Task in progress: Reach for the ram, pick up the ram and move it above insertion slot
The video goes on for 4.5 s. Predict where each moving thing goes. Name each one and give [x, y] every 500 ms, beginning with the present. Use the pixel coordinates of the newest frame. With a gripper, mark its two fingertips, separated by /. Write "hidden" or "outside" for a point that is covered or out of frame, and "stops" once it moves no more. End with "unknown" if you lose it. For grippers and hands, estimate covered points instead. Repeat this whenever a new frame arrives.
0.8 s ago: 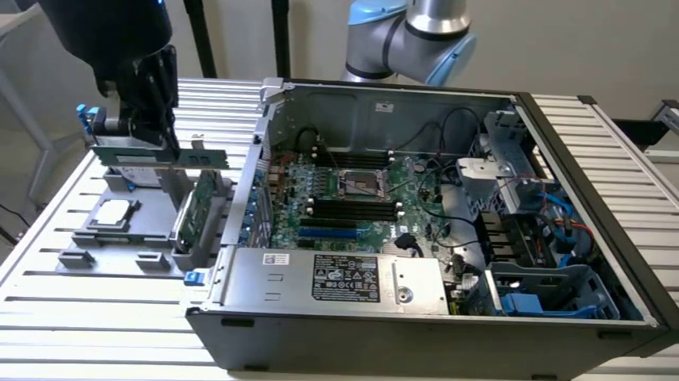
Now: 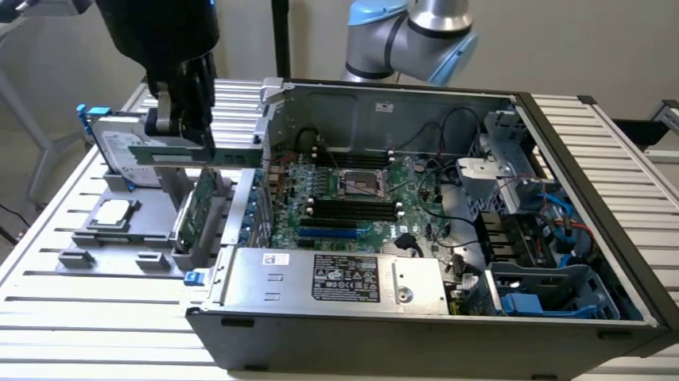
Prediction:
green RAM stick: [196, 157] [218, 156] [240, 156] [262, 156] [284, 156] [306, 156] [327, 156] [346, 155] [355, 148] [364, 141]
gripper: [211, 155]/[211, 158] [234, 155]/[233, 157] [256, 154]/[256, 157] [277, 154]/[277, 157] [299, 155]/[299, 157] [320, 155]/[320, 158] [341, 156]/[341, 158] [362, 156]/[362, 159] [382, 156]/[382, 159] [383, 145]/[384, 147]

